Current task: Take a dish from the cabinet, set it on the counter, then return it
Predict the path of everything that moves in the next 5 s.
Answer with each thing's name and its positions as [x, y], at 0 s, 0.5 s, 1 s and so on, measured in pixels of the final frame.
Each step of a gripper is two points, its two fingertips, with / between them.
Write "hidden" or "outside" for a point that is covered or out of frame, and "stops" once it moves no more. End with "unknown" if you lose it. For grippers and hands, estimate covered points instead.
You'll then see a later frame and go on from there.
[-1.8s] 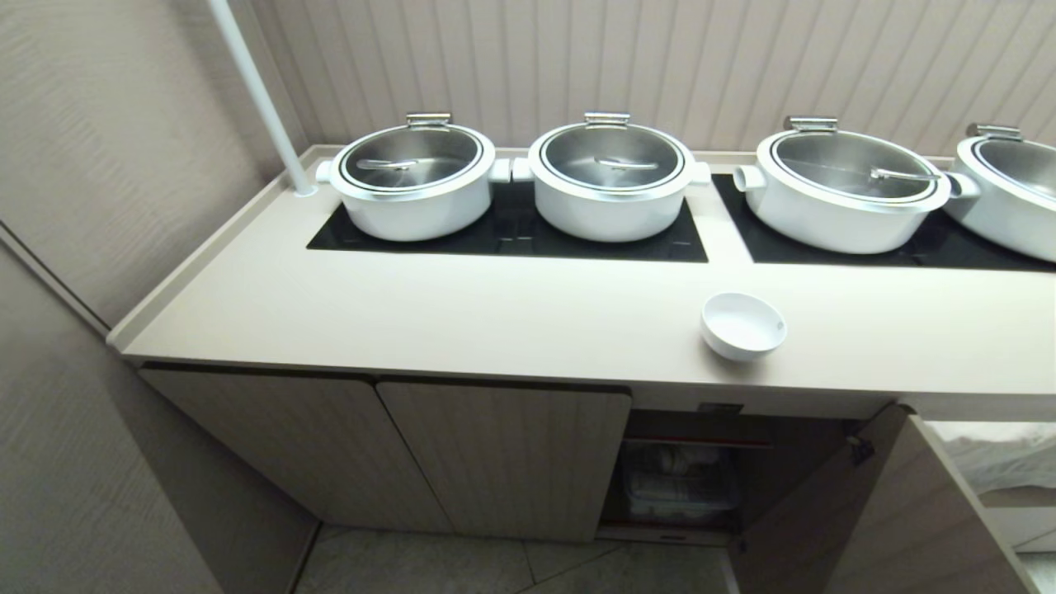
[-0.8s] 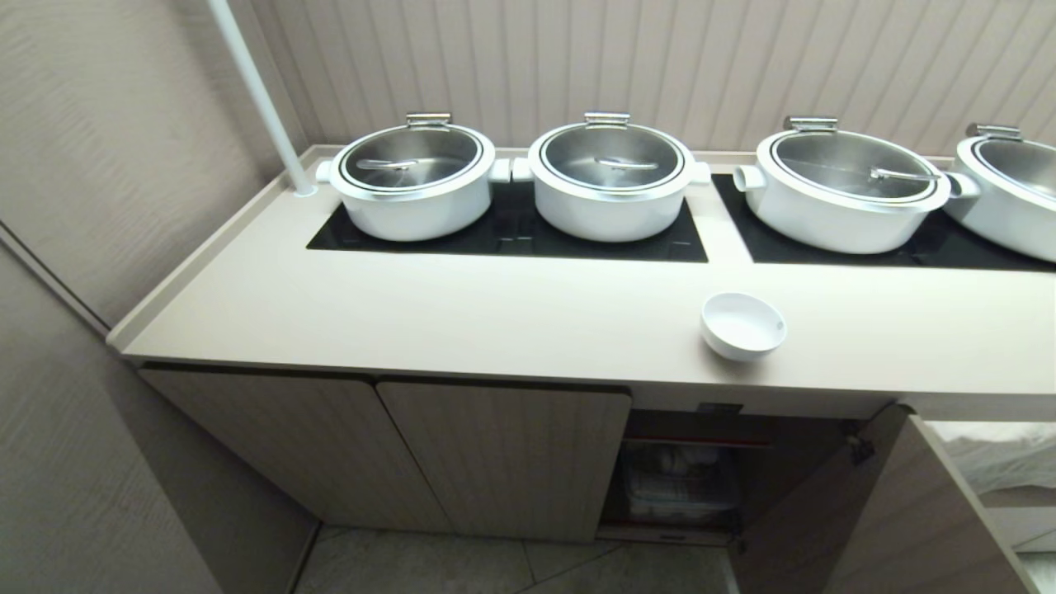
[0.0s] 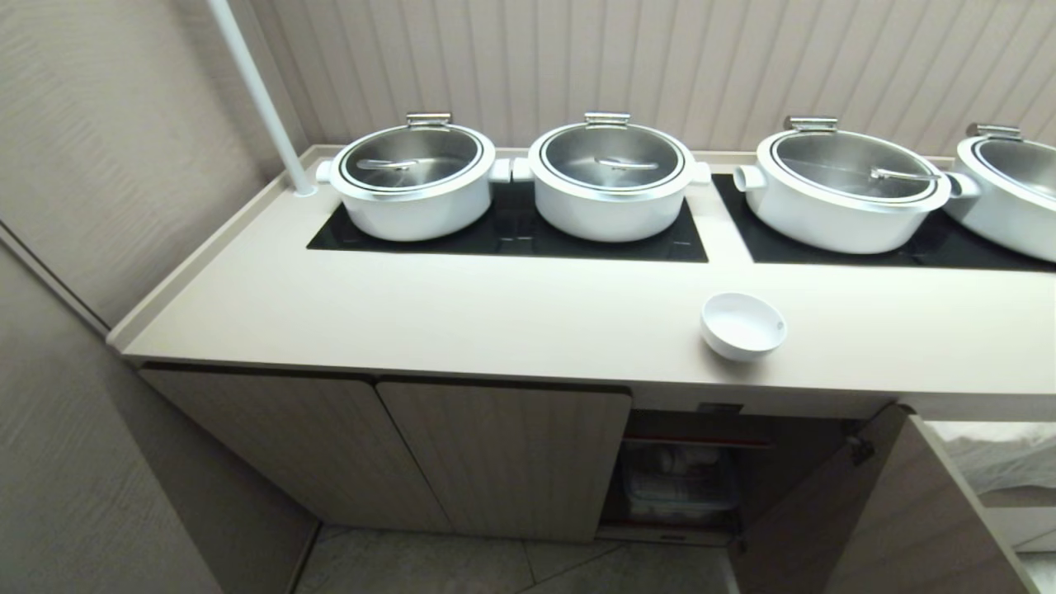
robot's right gripper: outside [1050, 408]/[1054, 408] [965, 335]/[969, 334] [903, 300]/[906, 299] [867, 320]/[870, 320] [819, 314]/[822, 314] [791, 327]/[819, 326] [769, 325]/[823, 322] [758, 333]/[822, 333] [749, 337]/[816, 338] [742, 337]/[810, 339]

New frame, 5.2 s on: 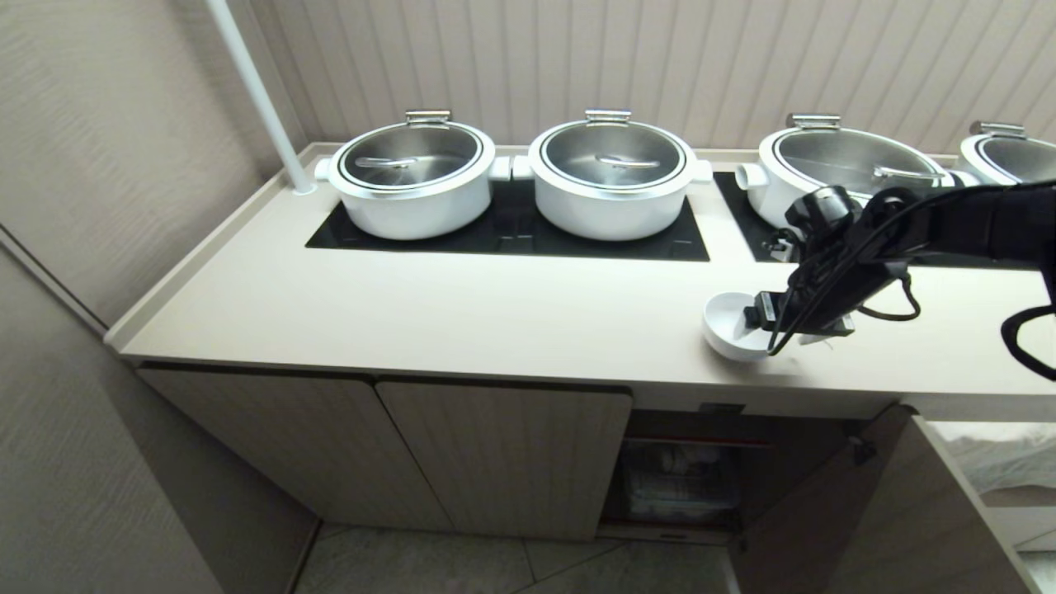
small white bowl: [744, 327] [744, 327] [744, 327] [744, 327] [744, 327] [742, 324] [739, 320] [744, 319] [762, 312] [790, 327] [827, 352]
robot's right gripper: [738, 338]/[805, 340] [736, 337]/[804, 339] [740, 340]/[808, 342] [743, 340]/[810, 343] [747, 340]/[798, 343] [764, 335]/[772, 335] [766, 334]/[774, 335] [772, 327]/[779, 329] [791, 325]/[799, 329] [824, 345]/[832, 349] [860, 371]/[869, 376]

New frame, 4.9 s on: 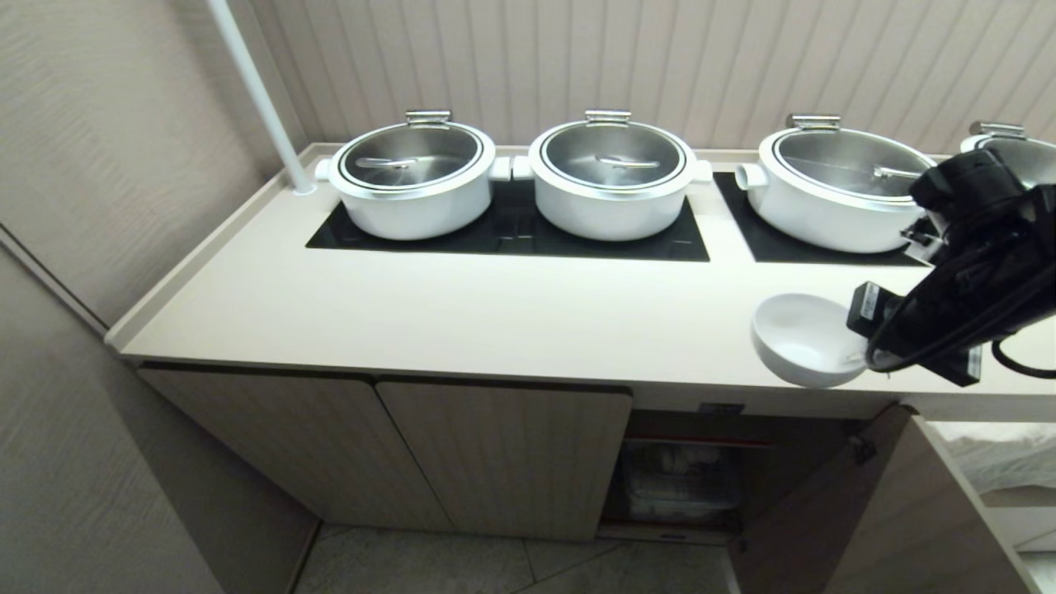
small white bowl: [813, 340] [866, 387] [889, 440] [895, 491] [899, 515] [903, 533] [907, 551] [919, 576] [928, 591] stops
robot's right gripper: [845, 359]/[854, 364] [903, 402]/[913, 407] [923, 458]/[934, 463] [927, 503]/[937, 508] [930, 557]/[941, 562] [938, 574]/[948, 577] [937, 549]/[947, 550] [956, 567]/[966, 567] outside outside outside

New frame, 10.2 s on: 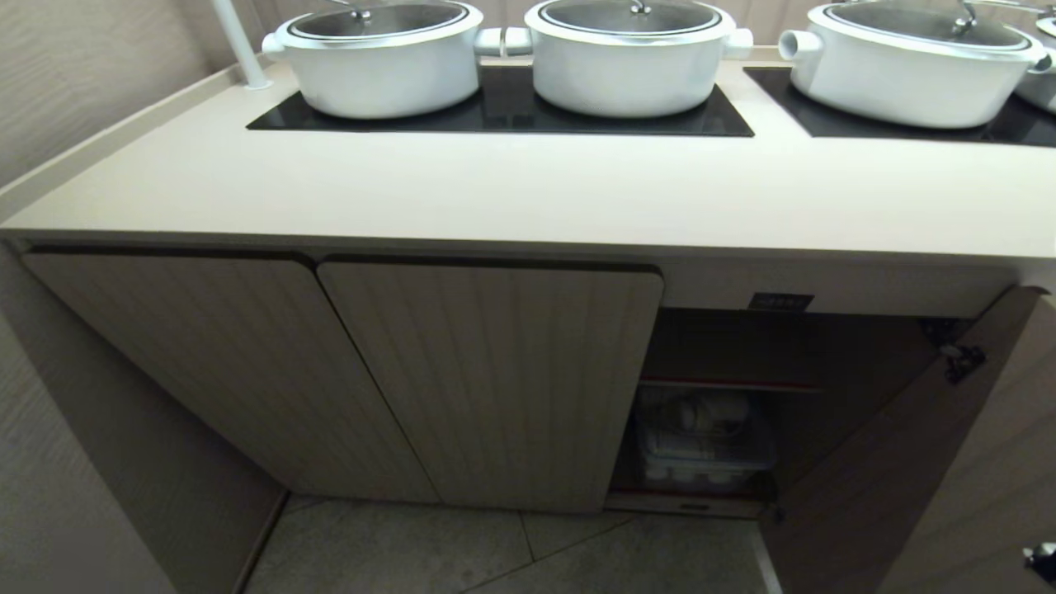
small white bowl: hidden hidden hidden hidden hidden hidden hidden [917, 592] [894, 558] [857, 495] [820, 421]
robot's right gripper: outside outside outside outside outside outside outside outside [935, 589]/[946, 592] [891, 512]/[900, 516] [844, 435]/[852, 439]

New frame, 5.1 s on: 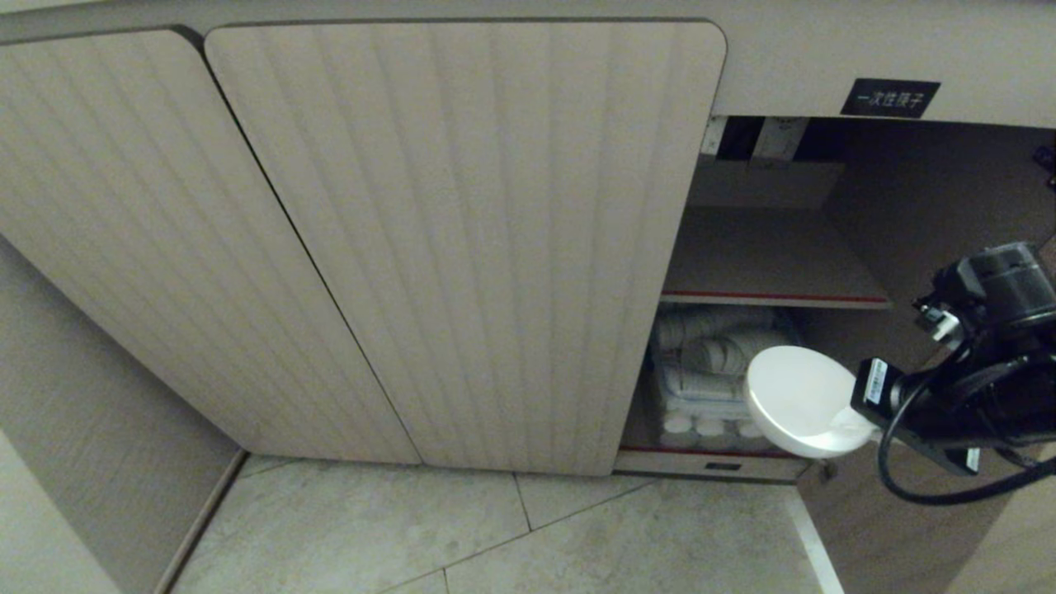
small white bowl: [810, 401] [812, 372] [814, 343] [816, 315] [815, 291] [804, 282] [798, 280] [797, 277] [794, 270] [788, 267] [782, 266]
robot's right gripper: [837, 424]/[845, 429] [829, 396]/[837, 401] [830, 361]/[837, 367] [849, 335]/[856, 341] [843, 316]/[850, 322] [830, 306]/[836, 311] [823, 302]/[829, 307] [821, 301]/[826, 306] [816, 295]/[821, 301] [812, 291]/[816, 296] [801, 291]/[806, 297]

